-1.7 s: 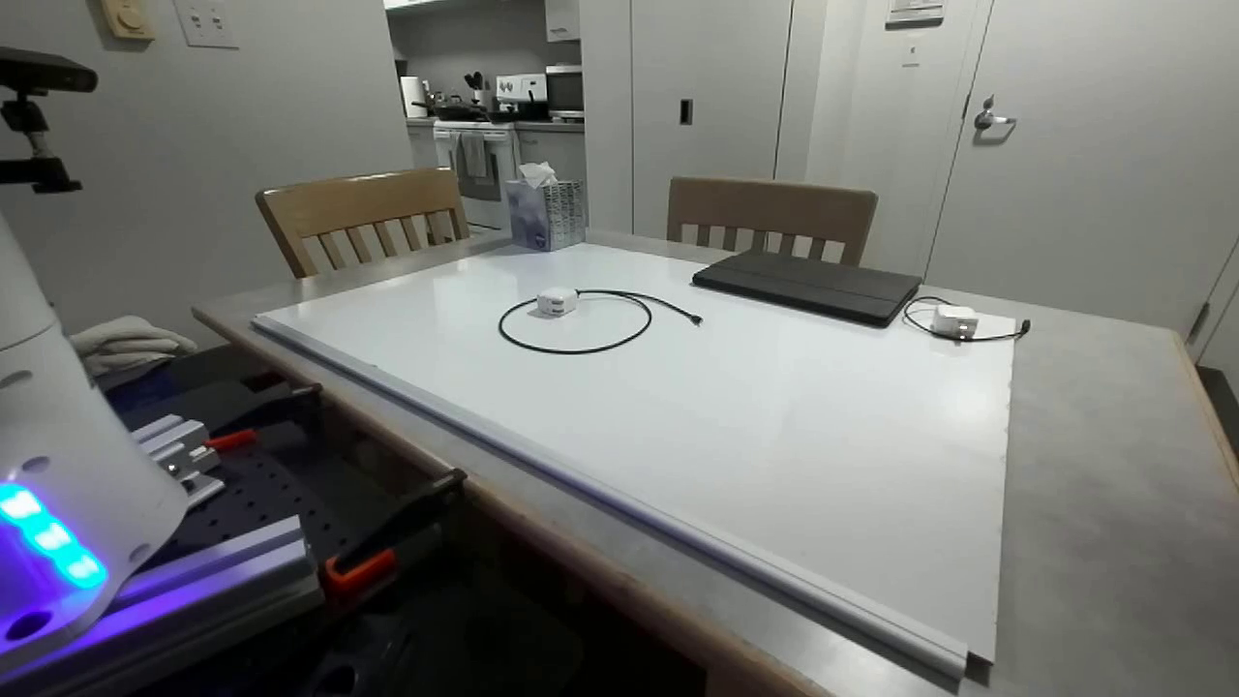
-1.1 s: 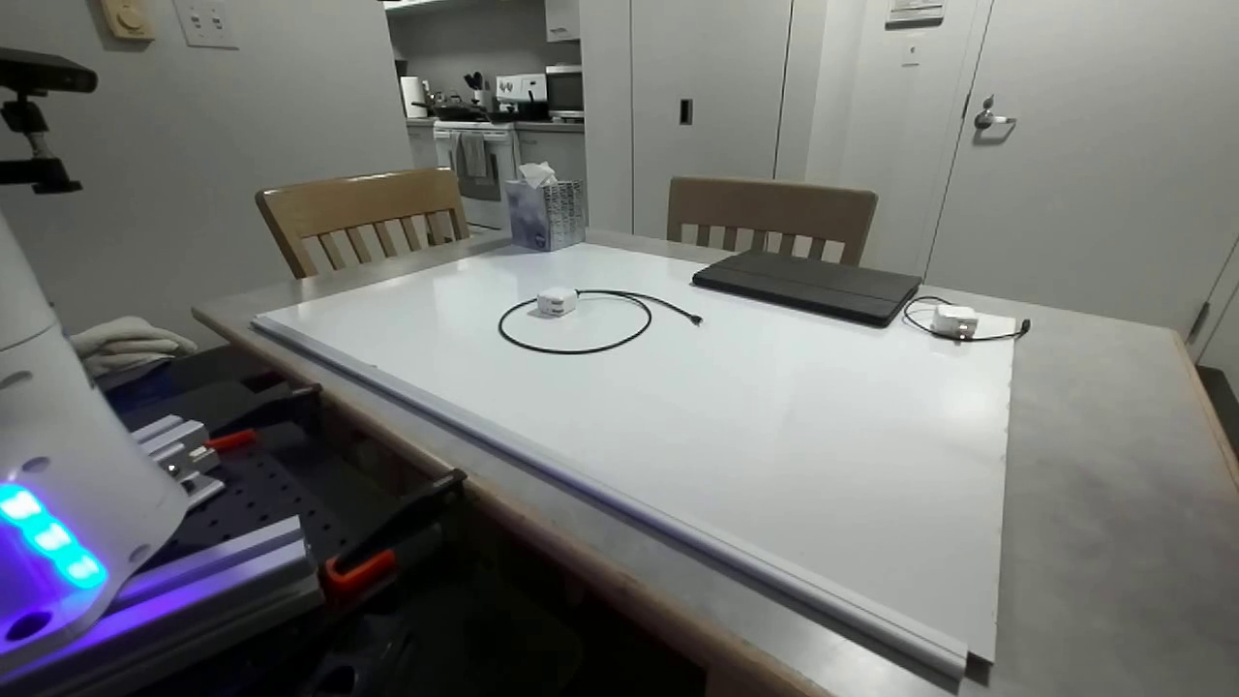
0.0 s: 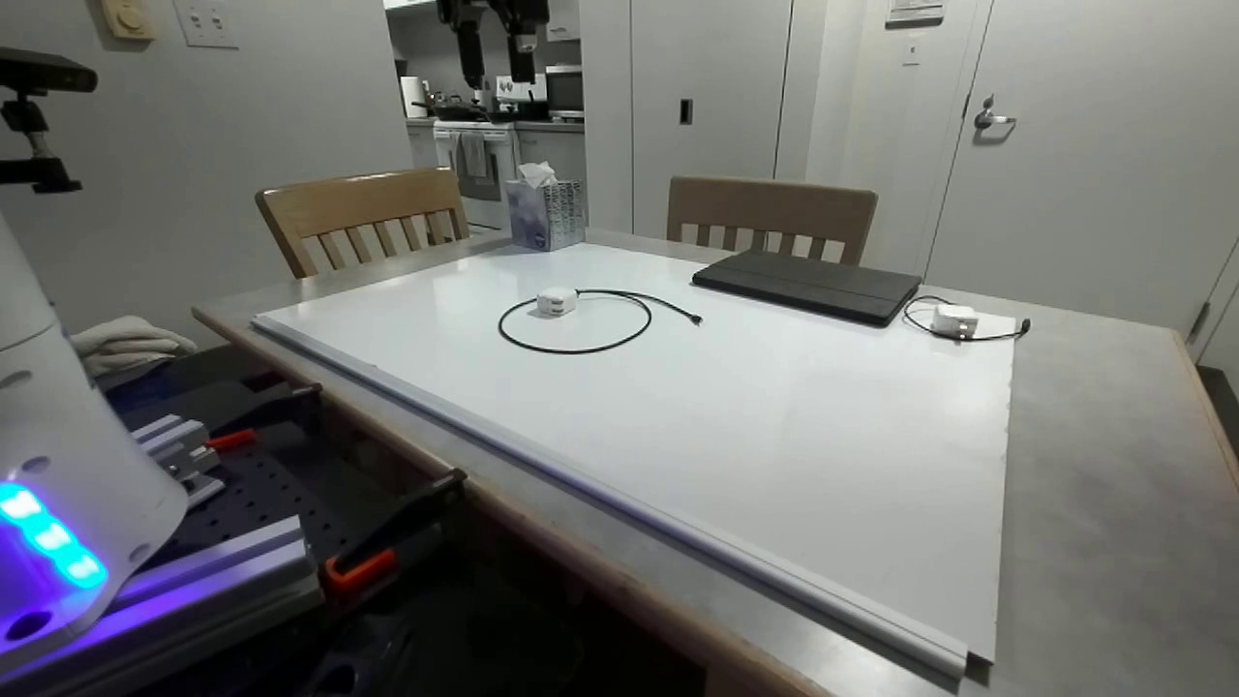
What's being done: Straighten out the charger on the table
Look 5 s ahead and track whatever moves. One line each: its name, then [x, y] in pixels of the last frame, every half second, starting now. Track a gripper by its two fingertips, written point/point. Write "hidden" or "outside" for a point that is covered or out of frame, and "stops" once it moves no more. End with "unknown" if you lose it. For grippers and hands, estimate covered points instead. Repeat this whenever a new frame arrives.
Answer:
gripper: [527, 79]/[478, 74] [533, 80]/[504, 74] [567, 129]/[566, 112] [611, 171]/[630, 150] [633, 223]/[656, 202] [624, 267]/[650, 249] [632, 282]/[661, 263] [640, 284]/[672, 264] [656, 292]/[693, 269] [672, 297]/[714, 275] [668, 303]/[712, 286]

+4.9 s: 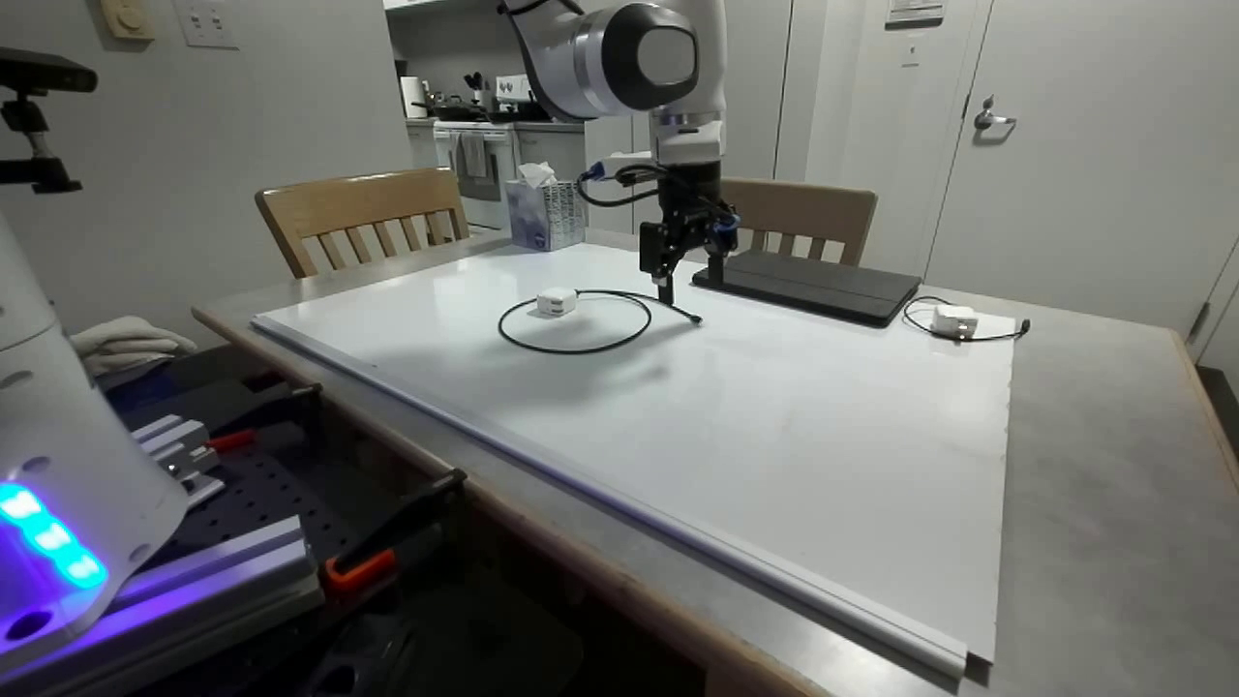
white charger with black cable: [579, 314] [579, 314] [579, 314] [579, 314] [579, 314] [579, 314] [572, 314] [565, 314] [558, 313] [550, 312] [543, 312]
gripper: [670, 302]/[713, 284] [657, 318]/[701, 302] [657, 328]/[700, 313] [666, 319]/[708, 303] [678, 331]/[719, 315] [697, 325]/[716, 317] [700, 322]/[703, 321] [658, 303]/[660, 303] [659, 306]/[662, 305] [634, 299]/[636, 298] [595, 281]/[596, 280]

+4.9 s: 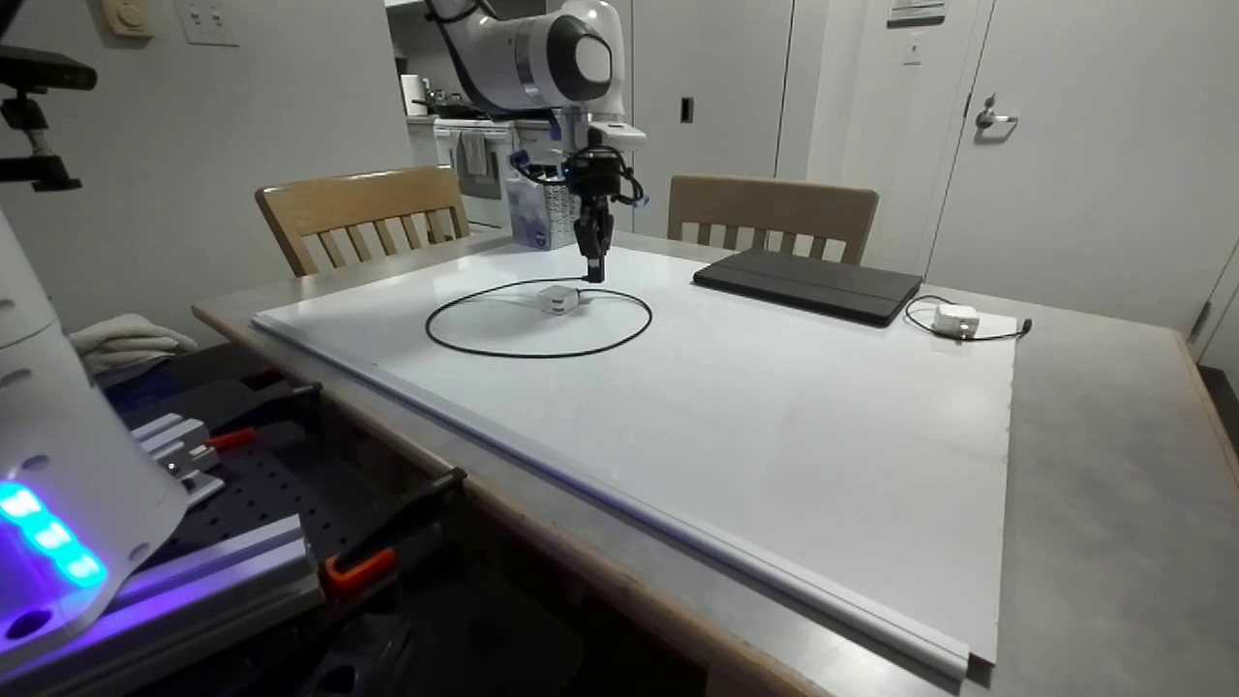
white charger with black cable: [544, 312] [535, 314] [527, 316] [525, 316] [519, 316] [517, 318] [517, 318] [521, 317] [532, 316] stops
gripper: [596, 282]/[597, 281] [591, 280]/[592, 279] [537, 275]/[537, 274] [533, 273]/[532, 273] [502, 264]/[500, 264] [481, 270]/[479, 270] [480, 271]/[478, 271] [457, 260]/[454, 261] [459, 252]/[456, 253] [439, 253]/[436, 253] [465, 246]/[438, 250]

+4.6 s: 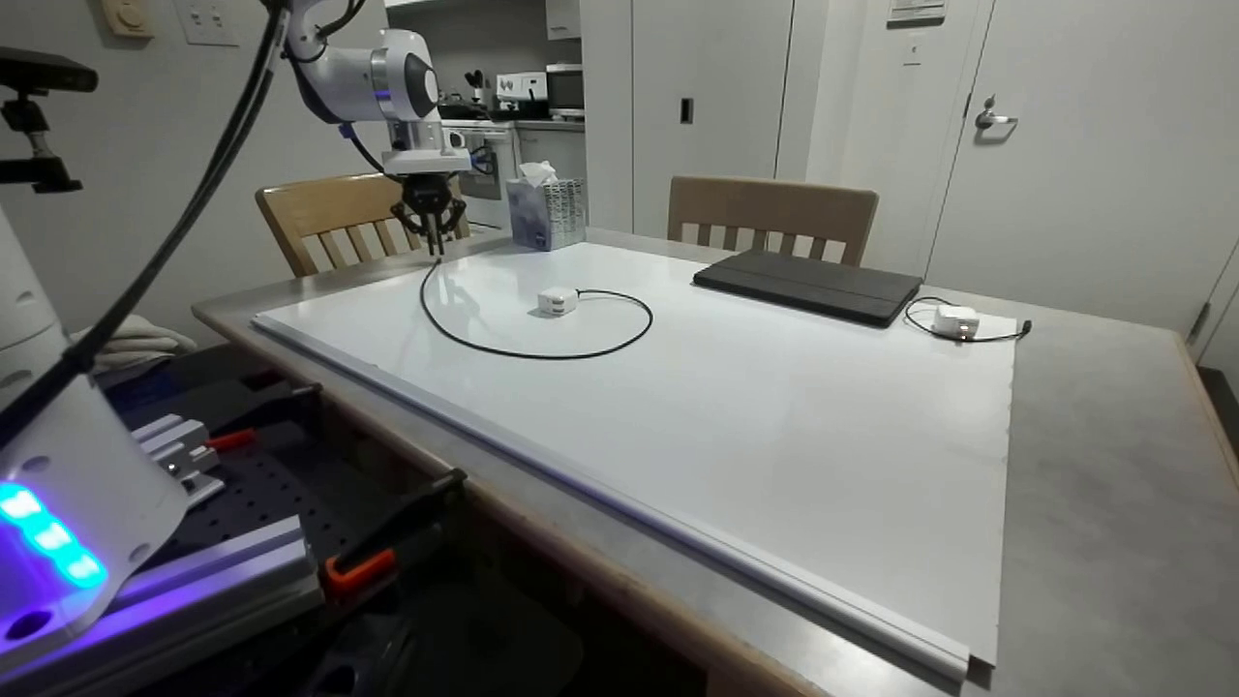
gripper: [441, 252]/[434, 253] [472, 244]/[440, 249] [498, 227]/[457, 233] [531, 231]/[497, 239] [546, 241]/[513, 251] [544, 256]/[515, 265] [534, 263]/[509, 271] [533, 268]/[517, 273] [552, 274]/[527, 273] [562, 279]/[535, 281] [581, 281]/[545, 281]

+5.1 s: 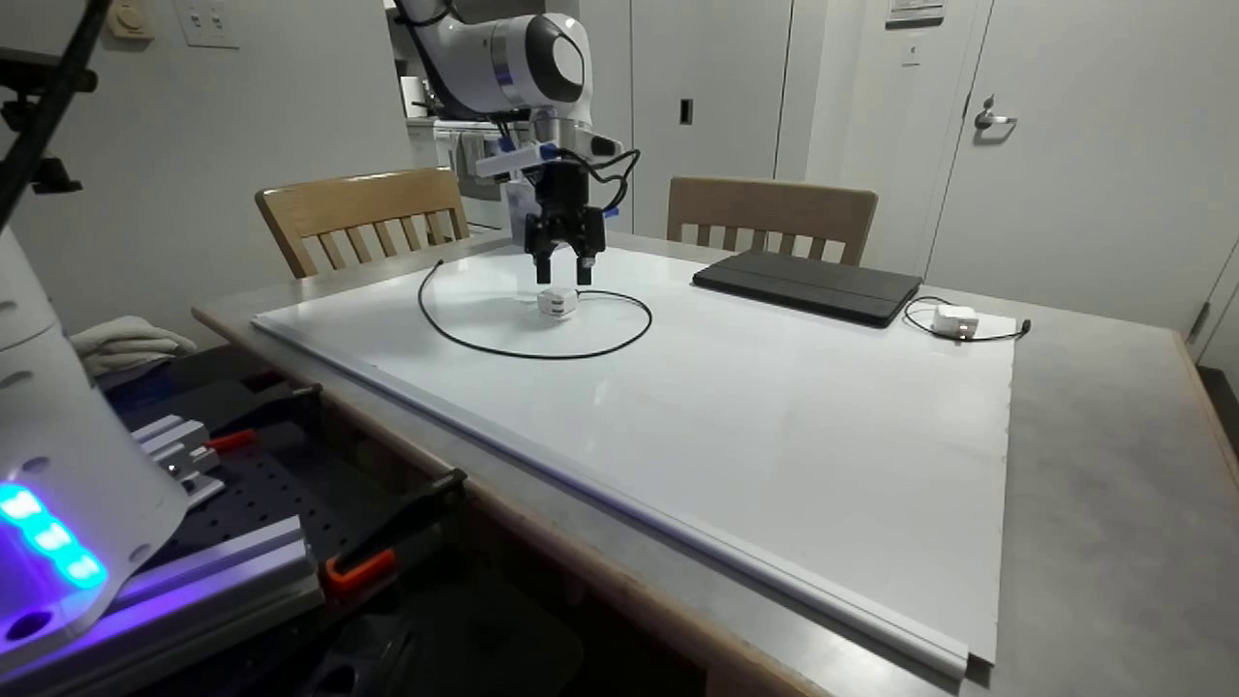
white charger with black cable: [534, 314] [534, 314] [534, 314] [532, 314] [534, 312] [536, 310] [536, 309] [552, 306] [572, 304] [578, 305] [621, 308]
gripper: [584, 284]/[545, 283] [566, 295]/[525, 286] [572, 294]/[531, 283] [572, 303]/[533, 292] [562, 309]/[541, 302] [564, 304]/[551, 296] [563, 303]/[549, 295] [585, 281]/[579, 272] [620, 279]/[619, 268] [625, 276]/[626, 265] [695, 269]/[705, 255]

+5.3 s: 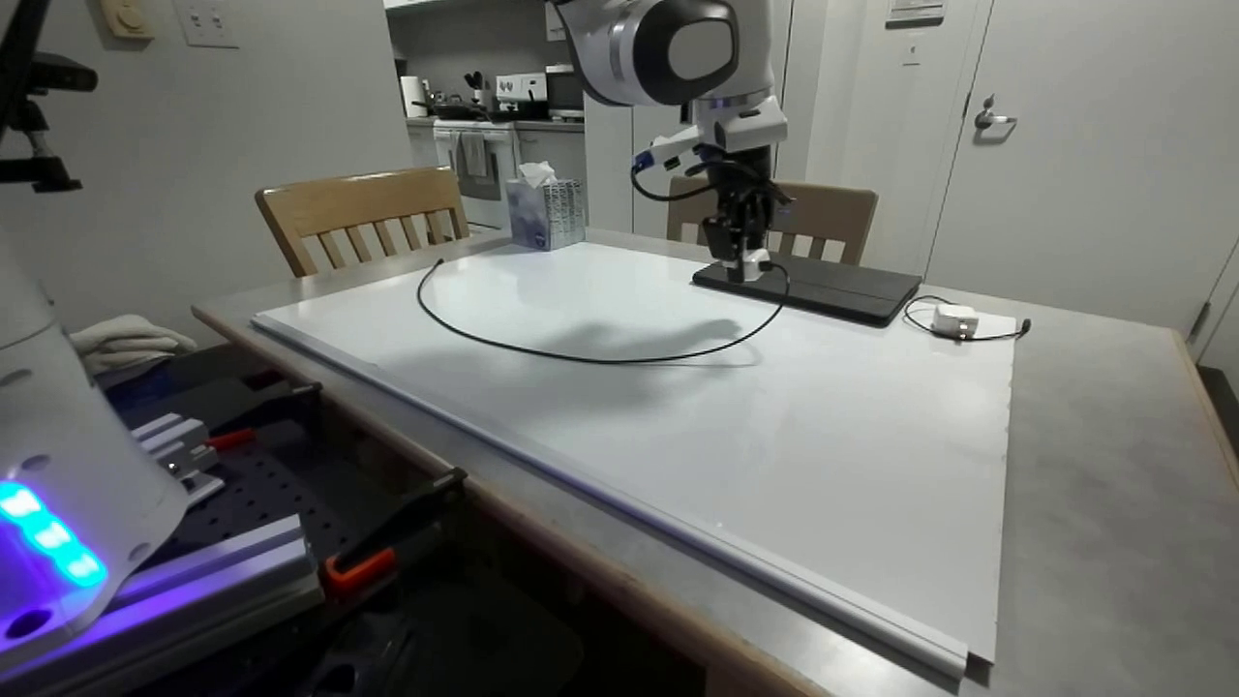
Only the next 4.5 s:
white charger with black cable: [645, 310] [655, 316] [664, 325] [694, 334] [725, 343] [750, 352] [766, 361] [782, 371] [800, 385] [800, 385]
gripper: [736, 280]/[752, 265] [750, 286]/[769, 271] [767, 299]/[798, 287] [771, 304]/[807, 295] [829, 314]/[872, 310] [913, 348]/[965, 350] [909, 348]/[959, 355] [962, 379]/[1008, 400] [954, 376]/[1012, 410] [949, 347]/[1039, 383]

